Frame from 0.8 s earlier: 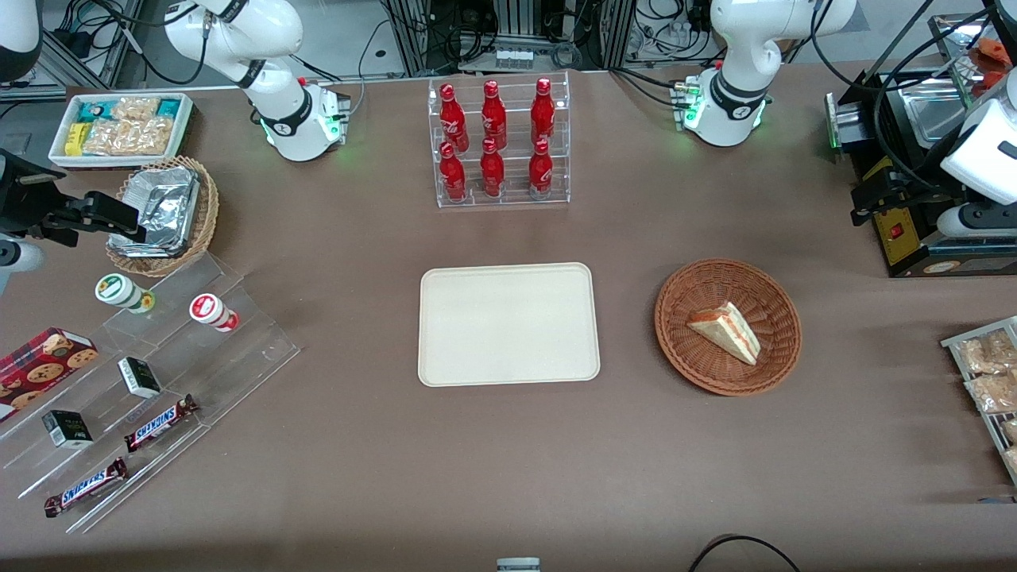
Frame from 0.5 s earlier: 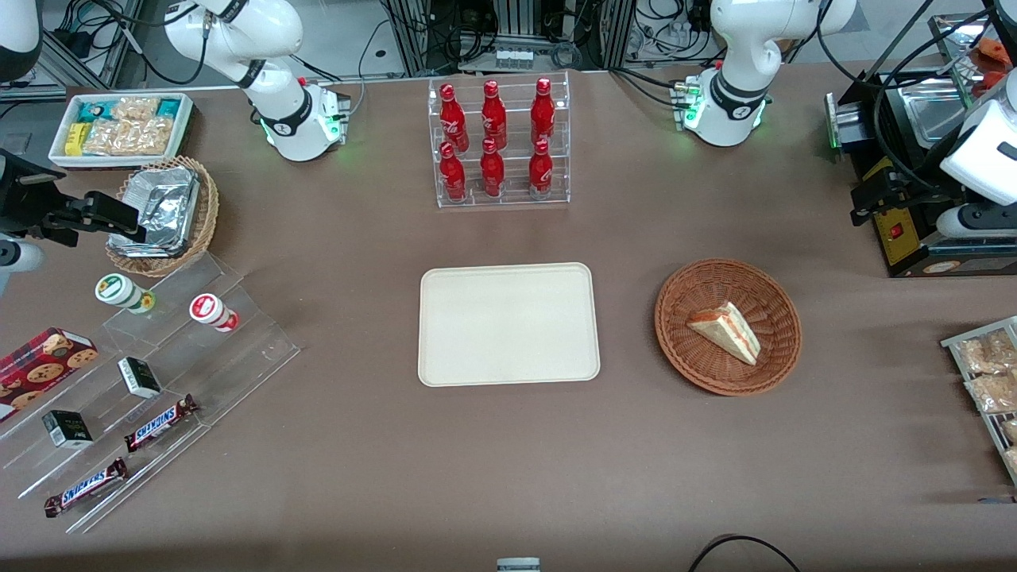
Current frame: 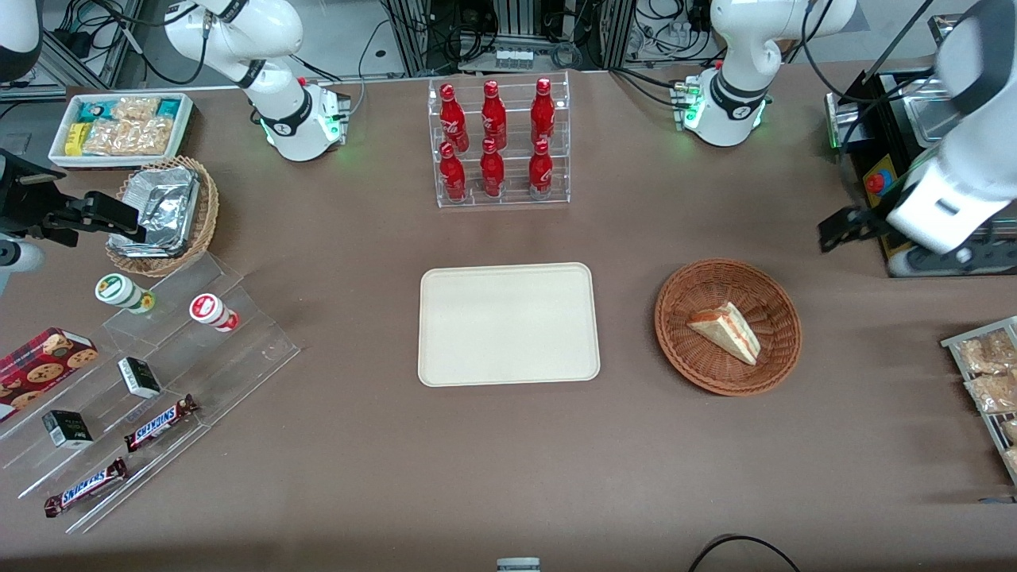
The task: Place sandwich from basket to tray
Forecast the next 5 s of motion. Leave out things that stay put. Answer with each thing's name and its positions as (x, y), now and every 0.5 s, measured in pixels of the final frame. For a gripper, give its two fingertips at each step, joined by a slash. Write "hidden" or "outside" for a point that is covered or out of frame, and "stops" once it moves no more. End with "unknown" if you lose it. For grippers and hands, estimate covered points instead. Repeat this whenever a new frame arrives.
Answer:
triangular sandwich: (726, 331) (726, 331) (726, 331) (726, 331) (723, 335) (657, 329) (592, 324) (529, 326) (516, 326) (508, 324) (508, 323)
gripper: (822, 249)/(882, 245) (746, 307)/(782, 280) (720, 327)/(743, 294) (711, 332)/(732, 302) (720, 326)/(727, 317) (698, 304)/(703, 299) (583, 289)/(590, 286) (520, 293)/(526, 291) (499, 297)/(505, 297) (502, 301)/(513, 301) (488, 298)/(531, 295)

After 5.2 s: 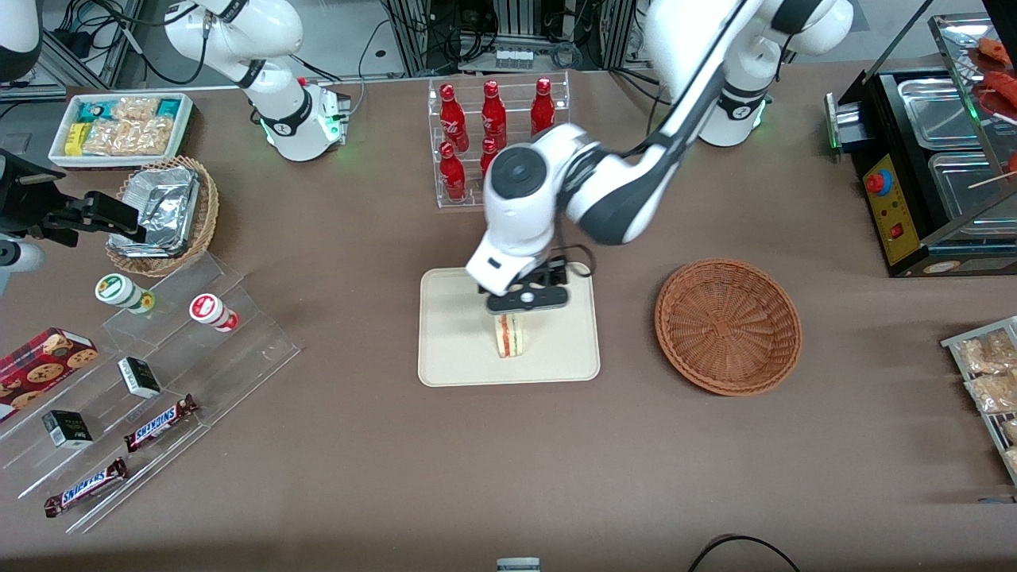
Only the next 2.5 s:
gripper: (499, 297)/(547, 291) (624, 304)/(678, 282) (733, 275)/(792, 257) (812, 222)/(877, 218) (853, 217)/(919, 215) (860, 223)/(930, 224)

